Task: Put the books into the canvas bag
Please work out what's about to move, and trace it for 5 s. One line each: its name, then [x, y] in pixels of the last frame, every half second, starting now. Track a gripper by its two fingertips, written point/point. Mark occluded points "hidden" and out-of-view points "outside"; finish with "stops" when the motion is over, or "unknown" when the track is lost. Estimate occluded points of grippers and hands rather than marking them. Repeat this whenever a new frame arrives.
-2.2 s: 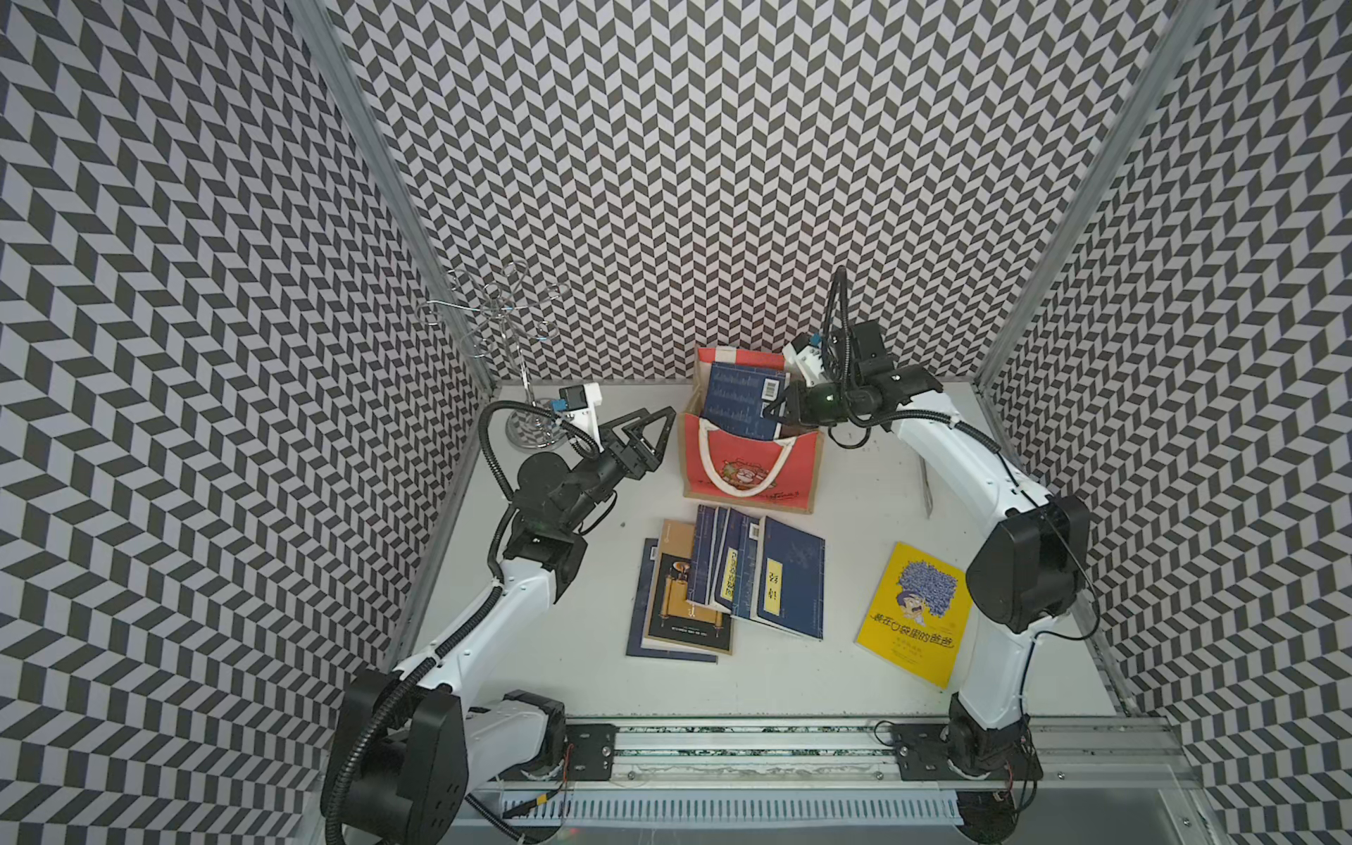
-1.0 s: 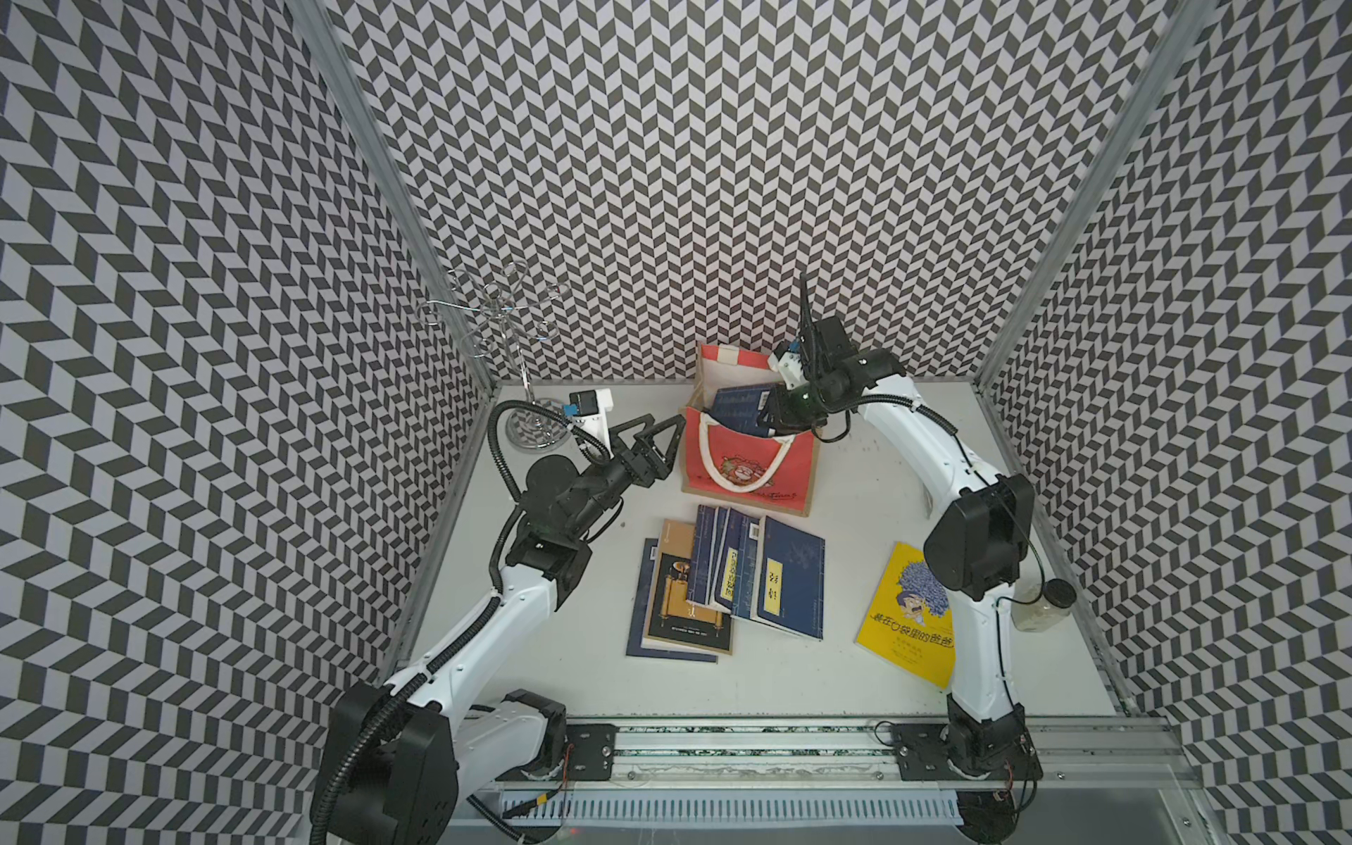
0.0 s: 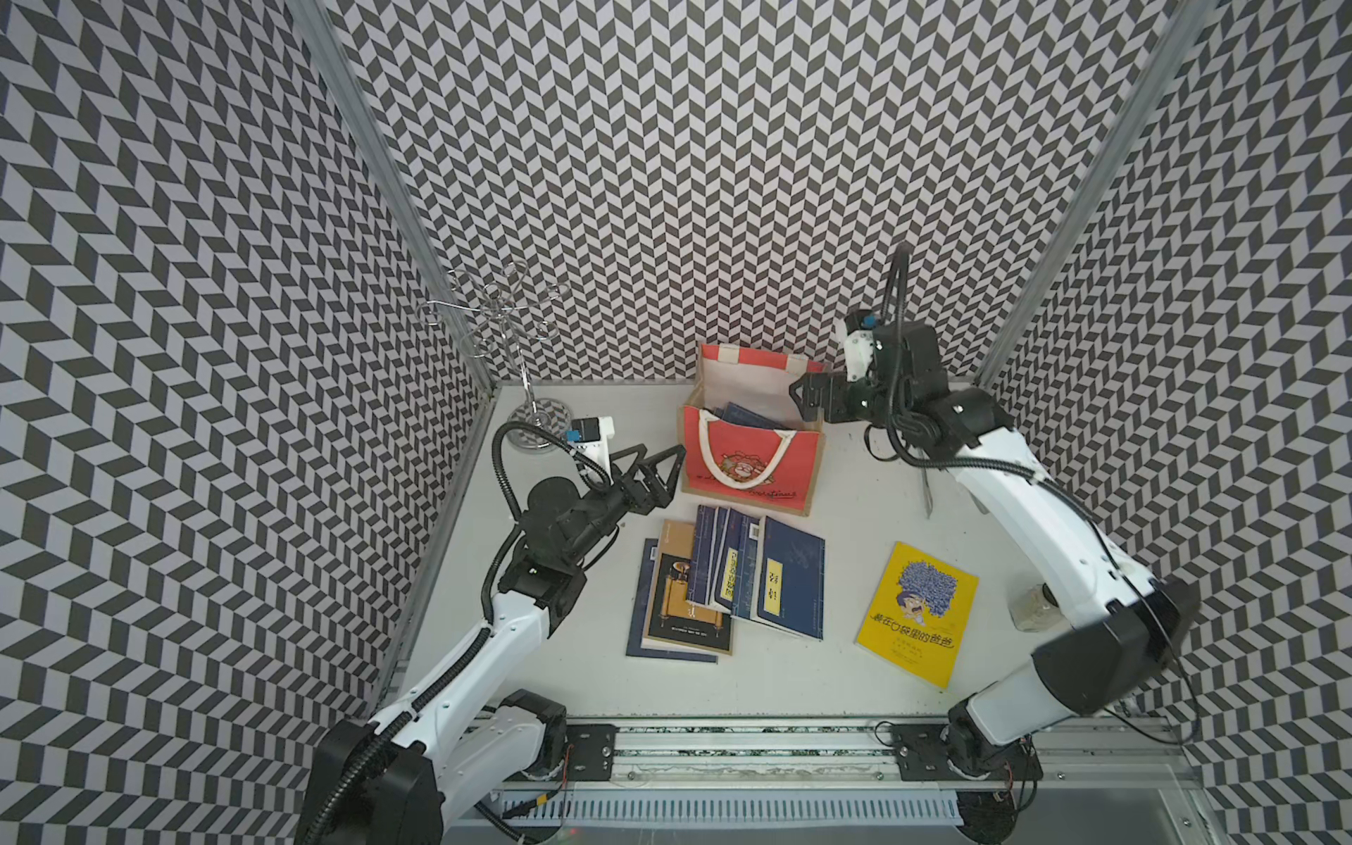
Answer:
blue book with yellow label: [788, 577] [788, 577] [788, 577] [780, 581] [769, 596] [771, 596] [773, 600] [775, 602] [758, 586] [741, 569] [742, 569]
robot's left gripper: [648, 446]/[684, 449] [709, 514]/[748, 527] [704, 527]/[746, 537] [679, 509]/[718, 511] [695, 525]/[730, 527] [710, 563]/[742, 565] [718, 568]/[740, 567] [726, 566]/[730, 566] [709, 549]/[713, 549] [685, 538]/[689, 537] [660, 544]/[686, 536]
robot's right gripper: [792, 389]/[844, 385] [808, 530]/[852, 529] [791, 567]/[831, 570] [776, 568]/[809, 567] [754, 578]/[783, 567] [753, 577]/[782, 566] [751, 577]/[779, 565] [750, 578]/[777, 564] [758, 564]/[787, 553] [757, 571]/[783, 561] [753, 572]/[776, 563]

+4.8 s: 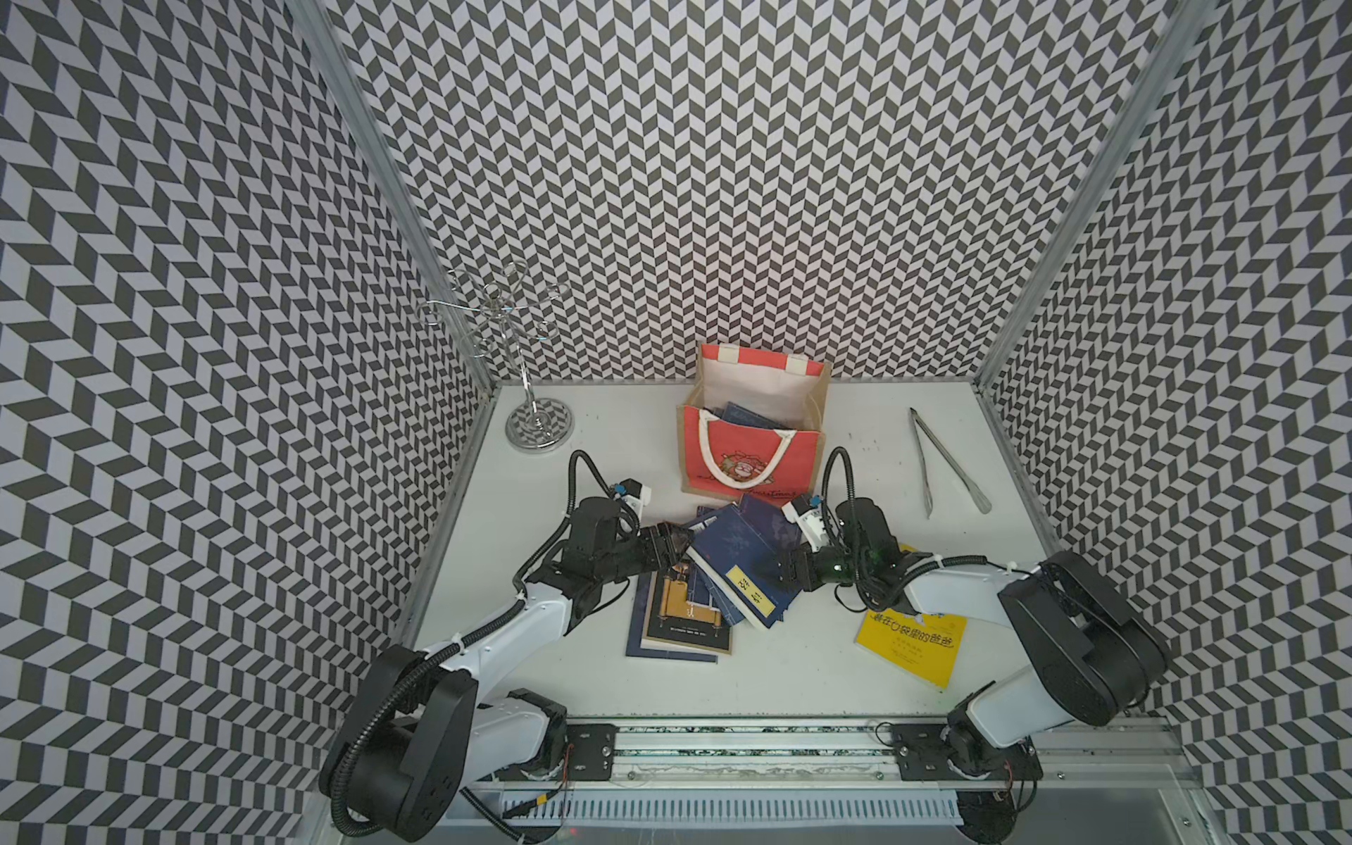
blue book with yellow label: [744, 566] [741, 574] [739, 578] [739, 580] [740, 583] [743, 587] [742, 591] [720, 562] [699, 523] [703, 450] [718, 373]
blue book with QR codes: [750, 570] [745, 575] [744, 578] [744, 580] [744, 583] [745, 587] [744, 591] [741, 584] [772, 586] [804, 592] [818, 594]
robot's left gripper: [670, 540]/[694, 534] [667, 546]/[692, 538] [670, 552]/[693, 545] [685, 556]/[695, 553] [685, 557]/[699, 554] [695, 550]/[708, 549] [707, 551]/[715, 551] [680, 518]/[681, 518] [653, 517]/[654, 517] [647, 425]/[648, 425] [663, 348]/[663, 348]
robot's right gripper: [753, 571]/[777, 561] [750, 578]/[769, 568] [749, 580]/[766, 569] [749, 580]/[766, 569] [749, 581]/[766, 569] [749, 581]/[766, 569] [749, 581]/[766, 569] [757, 565]/[779, 551] [759, 564]/[779, 552] [763, 563]/[784, 550] [787, 521]/[820, 506]

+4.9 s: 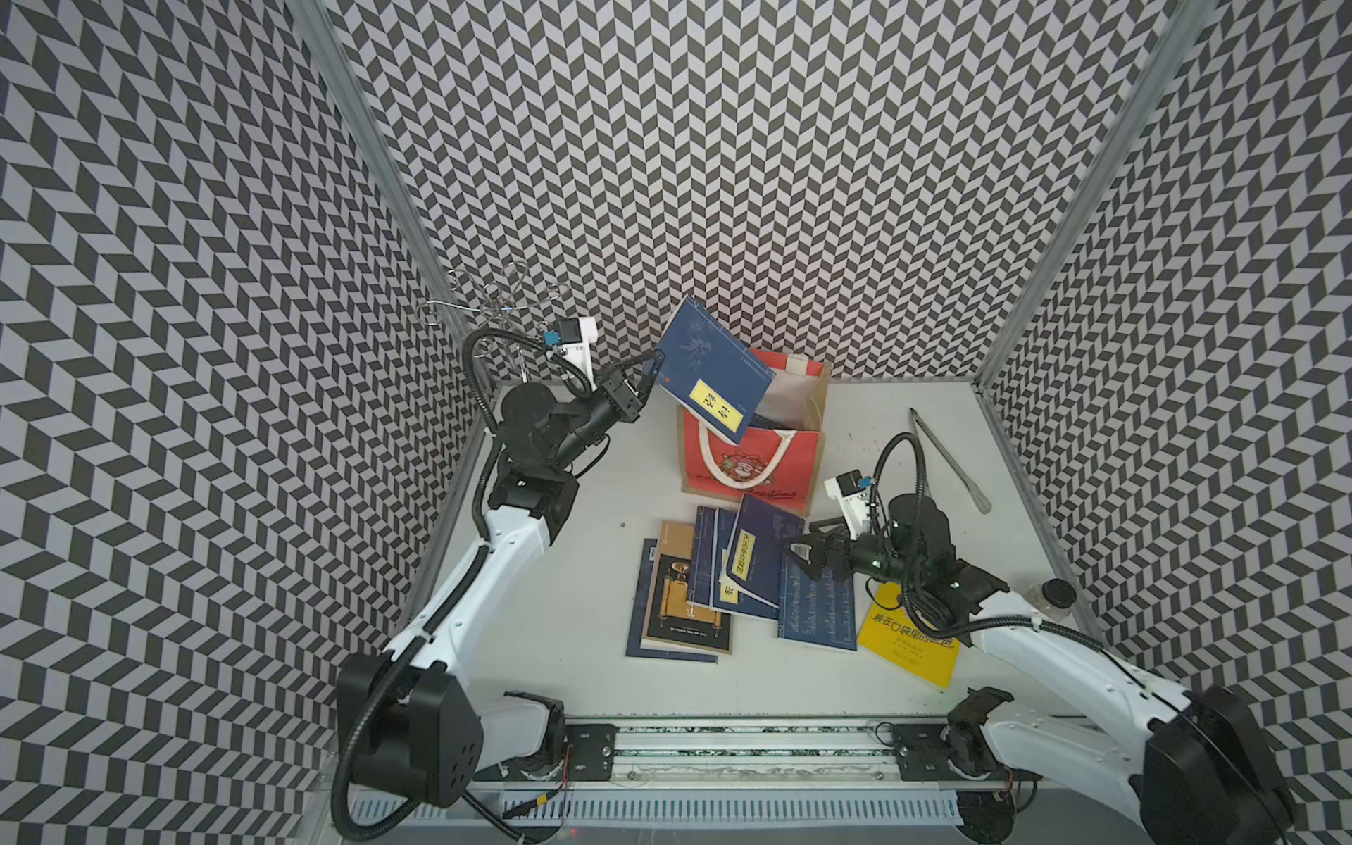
blue book with yellow label: [714, 372] [734, 376] [753, 379] [765, 393] [765, 416] hidden hidden [750, 439] stops
blue book with QR codes: [818, 594] [818, 594] [818, 594] [818, 594] [818, 594] [818, 594] [818, 594] [818, 594] [818, 594] [807, 617] [807, 620]
robot's left gripper: [658, 353]/[659, 353] [702, 331]/[703, 331] [716, 358]/[717, 357] [745, 373]/[746, 373] [736, 379]/[748, 372] [723, 376]/[755, 362] [697, 447]/[738, 448] [716, 544]/[753, 549] [753, 576]/[787, 588] [751, 582]/[788, 587] [748, 612]/[782, 616]
robot's right gripper: [779, 543]/[809, 527] [809, 458]/[856, 449] [847, 448]/[897, 449] [847, 449]/[897, 451] [844, 455]/[893, 456] [837, 466]/[885, 467] [812, 511]/[854, 509] [799, 556]/[836, 558] [815, 559]/[856, 568] [790, 572]/[824, 573] [788, 577]/[820, 577]

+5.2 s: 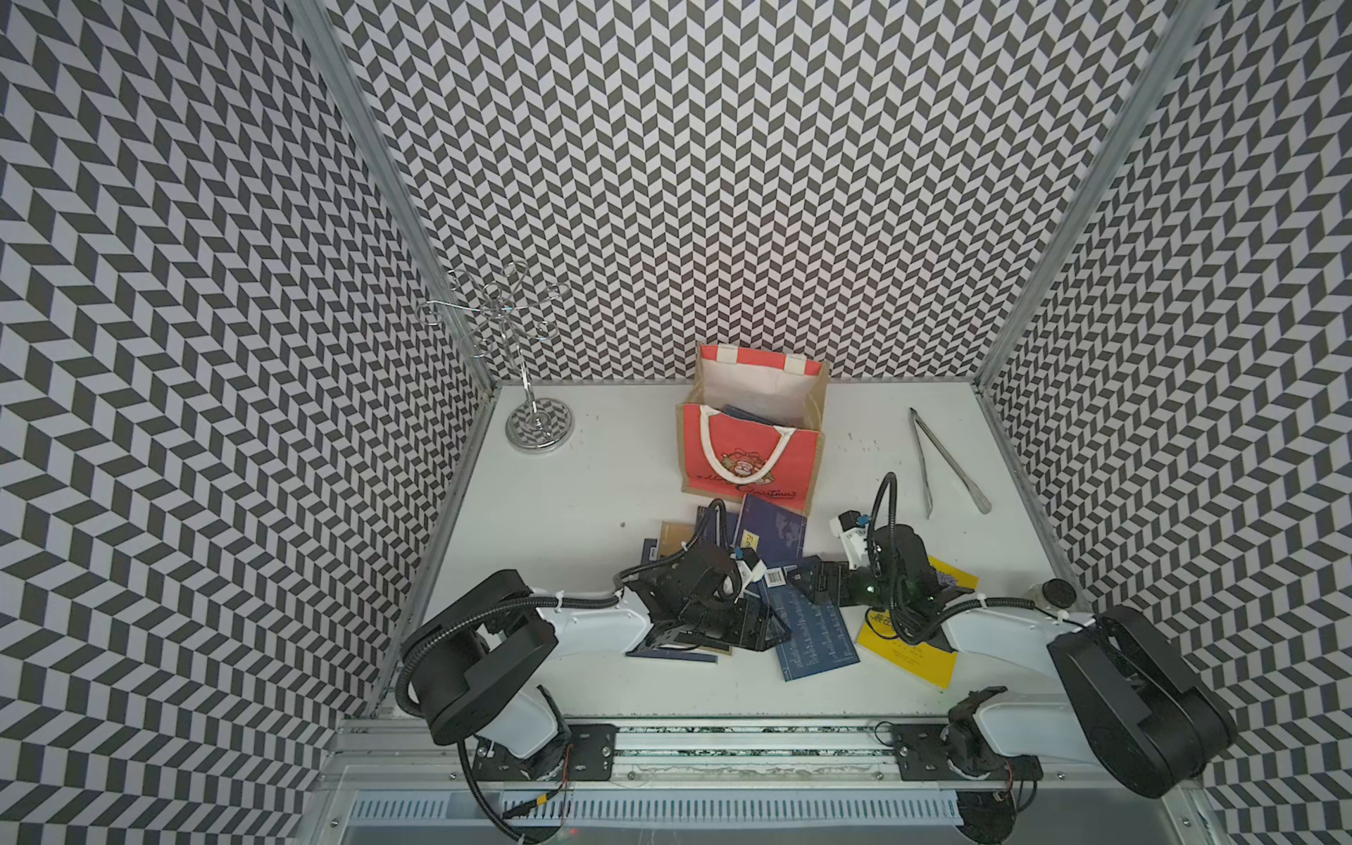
blue book with QR codes: [807, 621] [809, 623] [809, 615] [779, 570] [762, 539] [765, 547] [778, 552] [782, 548] [798, 492] [818, 474] [828, 469]
robot's left gripper: [756, 629]/[789, 635] [775, 638]/[793, 641] [781, 630]/[784, 631] [738, 584]/[740, 585] [728, 546]/[730, 548] [734, 556]/[735, 559] [739, 559]/[740, 562] [740, 551]/[742, 553] [700, 505]/[722, 544] [726, 495]/[746, 537] [776, 484]/[794, 513]
robot's right gripper: [788, 577]/[820, 577] [787, 578]/[819, 577] [790, 587]/[820, 586] [801, 572]/[823, 557] [807, 567]/[826, 535] [797, 563]/[811, 525] [805, 571]/[803, 550] [802, 544]/[802, 539] [821, 482]/[821, 479] [855, 463]/[852, 463] [856, 467]/[854, 467]

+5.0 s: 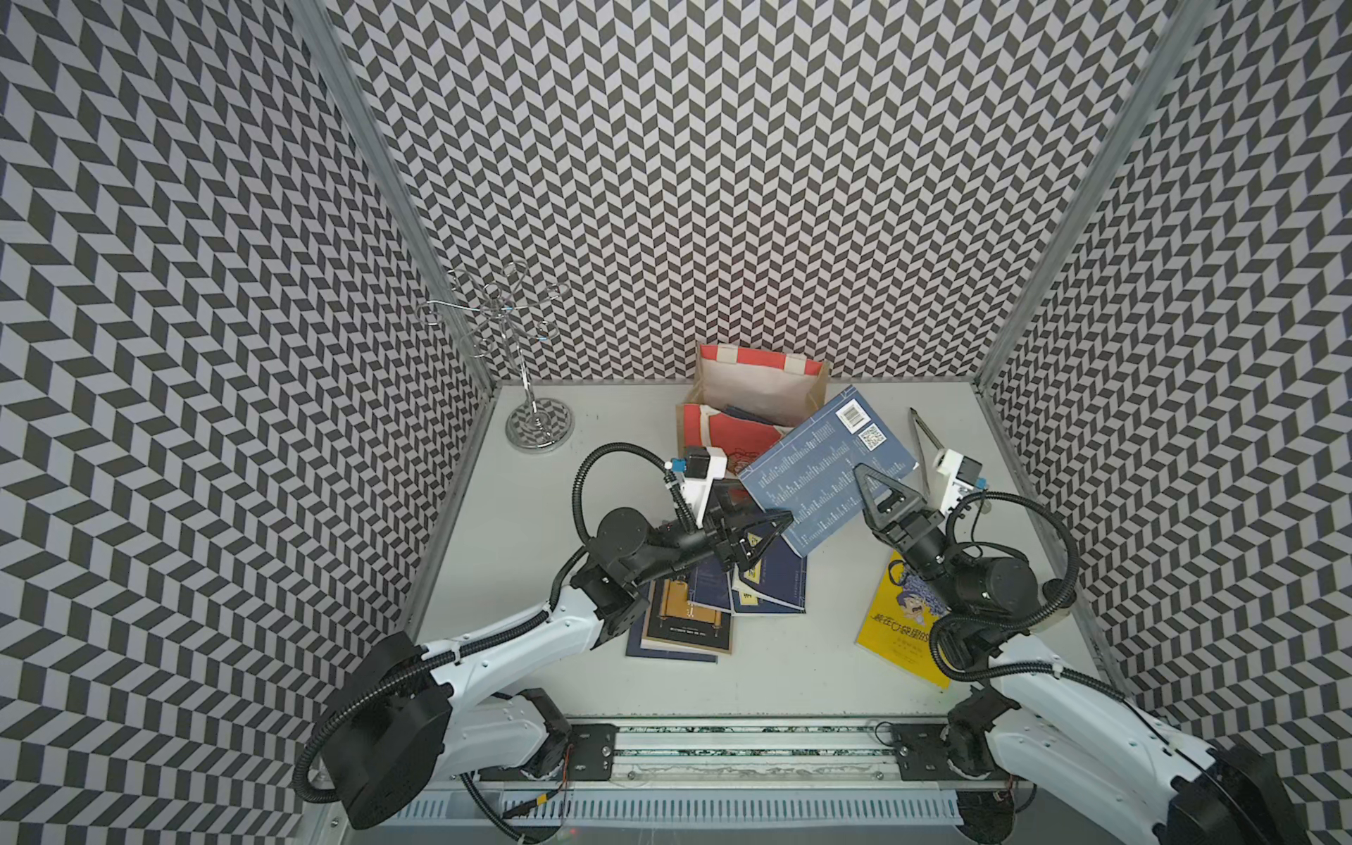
blue book with QR codes: [828, 469] [803, 436] [747, 359] [733, 327] [753, 370] [767, 395] [769, 361] [773, 397] [769, 414] [757, 433] [754, 437]
robot's left gripper: [773, 484]/[791, 514] [793, 490]/[794, 492] [693, 327]/[695, 329] [707, 330]/[708, 331] [731, 376]/[733, 377] [745, 391]/[746, 392] [749, 362]/[751, 364] [753, 393]/[755, 395] [751, 408]/[752, 409] [715, 378]/[736, 390] [689, 314]/[732, 340]
robot's right gripper: [856, 467]/[854, 467] [857, 467]/[854, 466] [860, 444]/[868, 450] [849, 445]/[879, 446] [844, 457]/[878, 458] stops

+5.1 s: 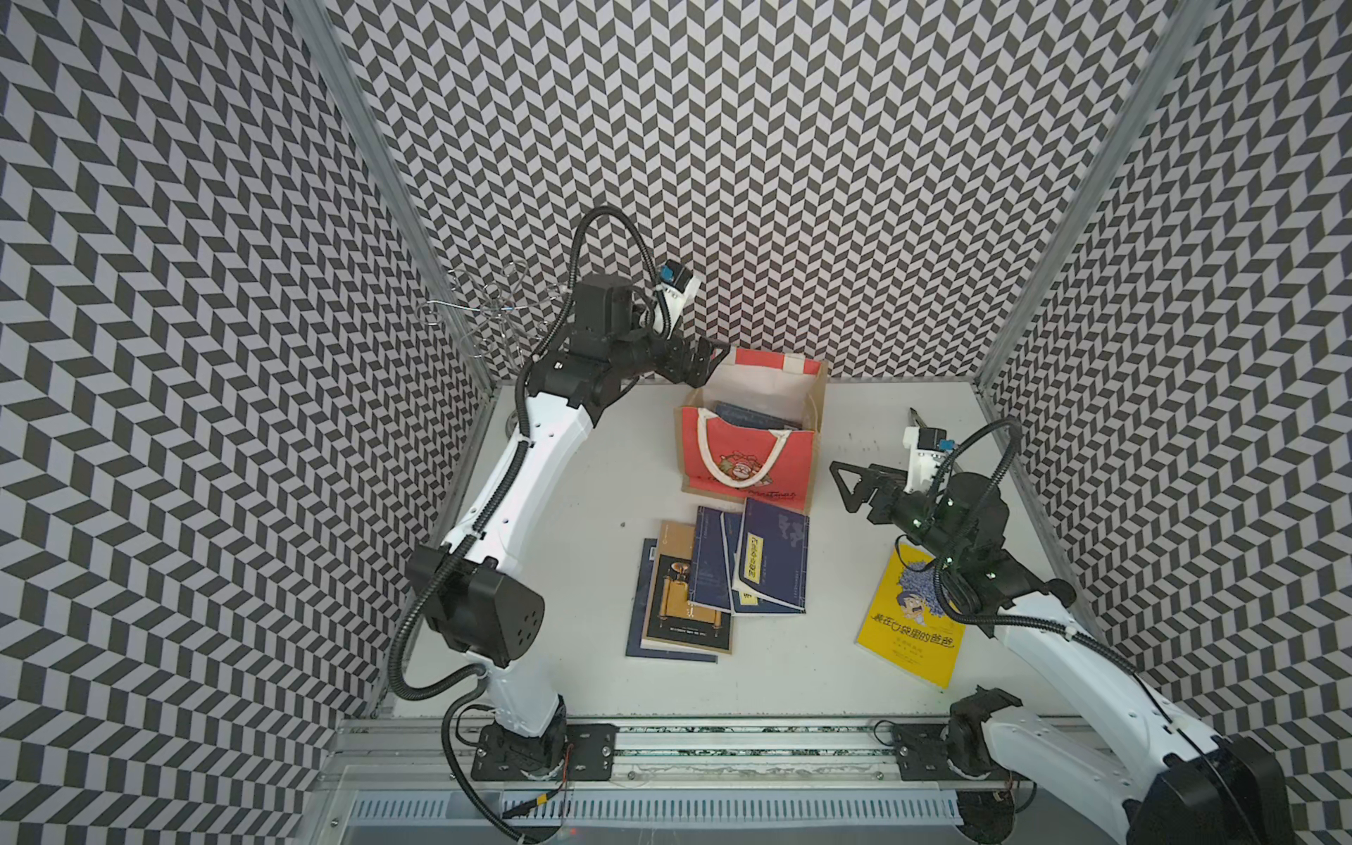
navy book with yellow label: [771, 553] [771, 553] [771, 553] [769, 552] [756, 543] [751, 543] [748, 542] [743, 538] [758, 546] stops
robot's left gripper: [684, 323]/[728, 348] [699, 482]/[744, 502] [703, 532]/[752, 540] [710, 555]/[757, 563] [705, 563]/[745, 566] [710, 554]/[731, 553] [716, 546]/[718, 546] [713, 543]/[715, 544] [712, 539]/[713, 541] [709, 540]/[710, 542] [695, 489]/[701, 498]
robot's right gripper: [833, 464]/[869, 467] [813, 534]/[848, 540] [789, 559]/[823, 563] [772, 565]/[802, 564] [756, 570]/[784, 564] [749, 573]/[775, 565] [746, 575]/[771, 566] [790, 526]/[817, 507] [803, 550]/[819, 519] [802, 575]/[800, 541] [784, 523]/[784, 520]

